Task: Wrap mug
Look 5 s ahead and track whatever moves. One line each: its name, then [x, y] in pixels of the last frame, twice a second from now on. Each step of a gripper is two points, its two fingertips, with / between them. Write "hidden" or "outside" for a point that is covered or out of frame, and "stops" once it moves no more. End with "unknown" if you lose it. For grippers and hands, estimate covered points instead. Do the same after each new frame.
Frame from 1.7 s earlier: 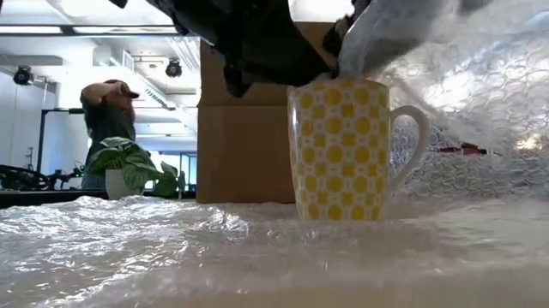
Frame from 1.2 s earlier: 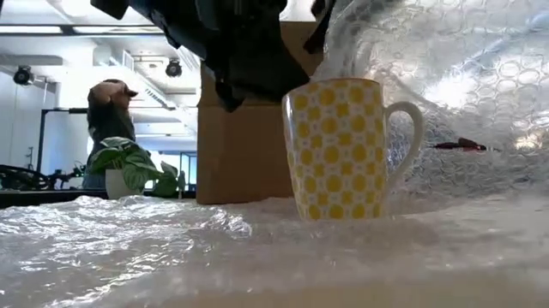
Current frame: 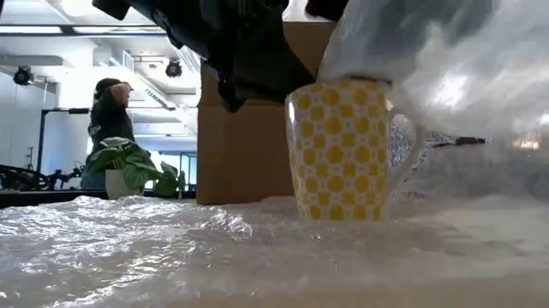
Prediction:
bubble wrap sheet: [343, 203] [343, 204] [330, 216] [333, 212] [333, 211] [337, 208] [338, 207] [336, 209] stops
left gripper: [317, 99]/[323, 91] [343, 27]/[350, 15] [335, 87]/[340, 77] [324, 92]/[329, 83] [324, 92]/[330, 83] [325, 92]/[330, 83] [322, 91]/[327, 83] [320, 93]/[325, 84] [322, 92]/[327, 83] [329, 86]/[334, 78] [321, 64]/[327, 52]
right gripper: [359, 84]/[371, 84] [362, 96]/[374, 96] [355, 96]/[367, 96] [352, 82]/[364, 82] [359, 35]/[377, 33] [364, 82]/[377, 82] [375, 39]/[387, 38] [361, 65]/[373, 64] [356, 85]/[368, 85] [362, 98]/[376, 98] [363, 99]/[377, 99]

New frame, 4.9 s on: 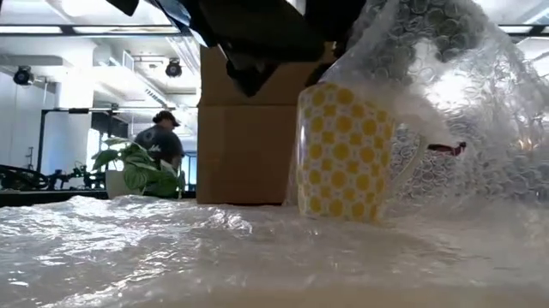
bubble wrap sheet: [338, 208] [325, 214] [307, 217] [288, 219] [279, 219] [274, 219] [270, 219] [284, 221] [313, 224] [316, 224] [319, 224]
left gripper: [319, 58]/[325, 44] [327, 82]/[333, 72] [327, 90]/[332, 81] [323, 93]/[328, 85] [321, 94]/[327, 86] [321, 94]/[326, 86] [321, 94]/[326, 86] [327, 93]/[332, 85] [340, 91]/[344, 83] [339, 94]/[343, 87] [338, 96]/[342, 89]
right gripper: [365, 99]/[379, 99] [357, 98]/[371, 98] [352, 78]/[364, 78] [348, 52]/[357, 52] [344, 46]/[353, 46] [340, 48]/[349, 48] [348, 47]/[357, 47] [360, 94]/[373, 94] [357, 105]/[369, 105] [350, 84]/[360, 84] [364, 82]/[375, 82]

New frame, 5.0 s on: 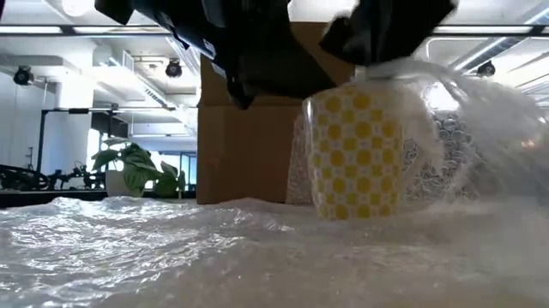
bubble wrap sheet: [319, 224] [290, 227] [302, 224] [280, 228] [257, 231] [259, 231] [259, 229] [259, 229] [245, 221] [212, 179] [330, 136]
left gripper: [338, 96]/[342, 89] [339, 97]/[343, 90] [338, 96]/[342, 89] [338, 96]/[342, 89] [338, 96]/[342, 89] [331, 92]/[335, 85] [189, 96]/[139, 89] [0, 192]/[4, 175] outside [105, 114]/[114, 109] [268, 86]/[274, 79]
right gripper: [365, 82]/[376, 82] [353, 111]/[365, 111] [347, 62]/[353, 63] [353, 89]/[362, 89] [359, 115]/[371, 115] [412, 84]/[420, 82] [413, 137]/[424, 137] [415, 163]/[430, 163] [411, 164]/[426, 164] [401, 154]/[416, 154] [399, 153]/[414, 153]

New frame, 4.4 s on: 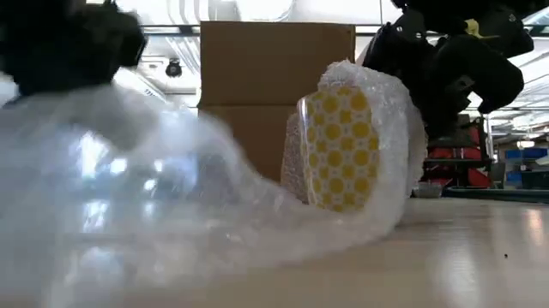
bubble wrap sheet: [189, 188] [307, 144] [374, 120] [367, 124] [360, 128] [356, 129] [354, 129] [356, 126] [353, 131] stops
left gripper: [73, 120]/[81, 115] [235, 92]/[242, 85] [320, 81]/[323, 72] [286, 94]/[285, 84] [253, 108]/[247, 96] [267, 106]/[262, 92] [312, 93]/[314, 78] [316, 113]/[323, 97] [319, 104]/[325, 91] [328, 99]/[333, 87] [329, 103]/[334, 91]
right gripper: [401, 154]/[417, 154] [399, 153]/[415, 153] [395, 144]/[410, 144] [388, 123]/[402, 123] [380, 102]/[394, 102] [375, 94]/[388, 94] [370, 94]/[384, 94] [376, 68]/[391, 69] [372, 83]/[386, 82] [349, 92]/[363, 93] [338, 50]/[349, 54]

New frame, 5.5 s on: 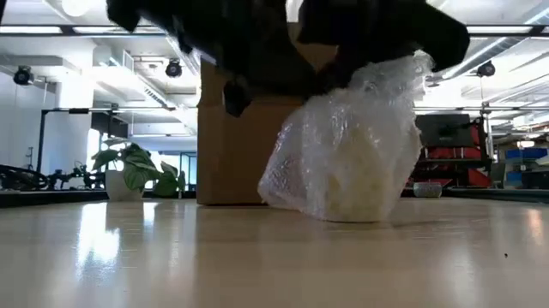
yellow patterned mug: [356, 153] [355, 153] [355, 153] [355, 153] [361, 154] [368, 155] [373, 155] [378, 156] [383, 156] stops
bubble wrap sheet: [350, 147] [348, 147] [350, 146] [350, 146] [358, 141] [366, 141] [373, 142] [378, 143] [383, 142] stops
brown cardboard box: [276, 113] [276, 113] [276, 113] [276, 113] [267, 114] stops
left gripper: [329, 98]/[335, 87] [324, 82]/[329, 70] [326, 95]/[331, 86] [327, 98]/[334, 89] [326, 96]/[333, 86] [317, 96]/[324, 86] [306, 97]/[312, 86] [314, 98]/[319, 87] [333, 101]/[339, 89] [345, 103]/[350, 91] [345, 103]/[351, 91]
right gripper: [345, 113]/[359, 113] [343, 111]/[357, 111] [349, 73]/[358, 73] [339, 87]/[352, 88] [343, 72]/[357, 74] [357, 82]/[372, 83] [372, 102]/[388, 102] [372, 100]/[387, 101] [362, 85]/[375, 86] [358, 60]/[370, 61] [363, 46]/[373, 48]

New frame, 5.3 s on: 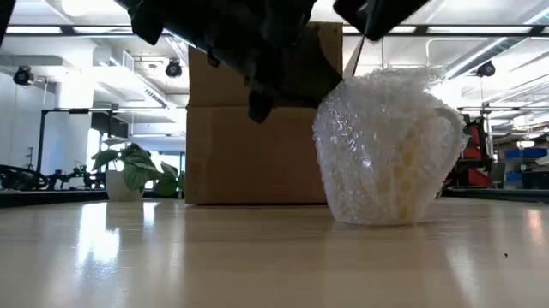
left gripper: [346, 103]/[351, 91] [347, 103]/[352, 91] [348, 103]/[353, 91] [350, 102]/[355, 90] [352, 101]/[357, 89] [351, 101]/[356, 89] [350, 102]/[355, 90] [350, 103]/[355, 91] [356, 99]/[362, 89] stops
right gripper: [365, 37]/[376, 40] [377, 83]/[389, 84] [386, 118]/[399, 118] [386, 112]/[399, 112] [387, 120]/[401, 120] [367, 104]/[379, 105] [367, 103]/[380, 104] [381, 113]/[395, 113] [389, 121]/[403, 121] [389, 112]/[401, 112] [381, 89]/[391, 89]

